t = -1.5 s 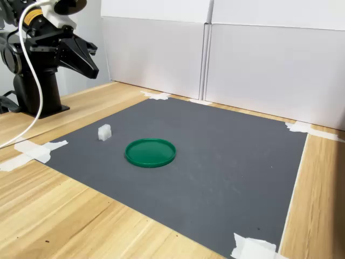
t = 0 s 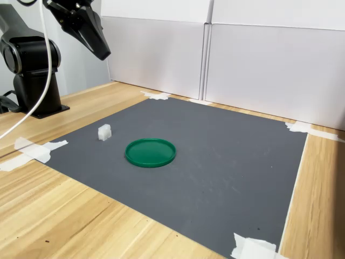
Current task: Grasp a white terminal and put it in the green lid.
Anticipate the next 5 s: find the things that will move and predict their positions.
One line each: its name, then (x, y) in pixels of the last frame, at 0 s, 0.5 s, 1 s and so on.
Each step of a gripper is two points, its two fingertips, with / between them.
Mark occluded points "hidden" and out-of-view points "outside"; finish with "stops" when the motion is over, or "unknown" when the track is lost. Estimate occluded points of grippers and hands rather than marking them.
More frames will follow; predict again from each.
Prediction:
white terminal block: (105, 132) (105, 132) (105, 132) (105, 132) (105, 132) (105, 132) (105, 132) (105, 132) (105, 132) (115, 119) (143, 85)
black robot gripper: (105, 57)/(108, 56) (110, 70)/(112, 70) (109, 78)/(112, 78) (103, 86)/(111, 87) (94, 93)/(111, 95) (91, 103)/(114, 108) (95, 120)/(118, 126) (95, 128)/(118, 134) (101, 131)/(111, 134) (113, 117)/(120, 120) (142, 83)/(149, 85)

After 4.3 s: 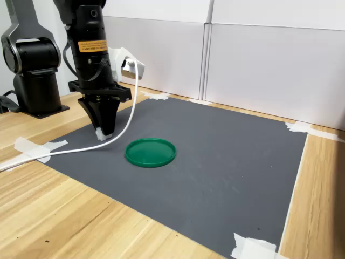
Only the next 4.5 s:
white terminal block: (103, 132) (132, 98) (147, 105) (149, 129) (151, 140) (155, 143) stops
black robot gripper: (101, 131)/(108, 134) (130, 96)/(137, 99) (146, 103)/(153, 106) (147, 127)/(154, 131) (146, 134)/(155, 141) (154, 92)/(164, 98) outside outside (99, 24)/(102, 23) (97, 56)/(101, 56)

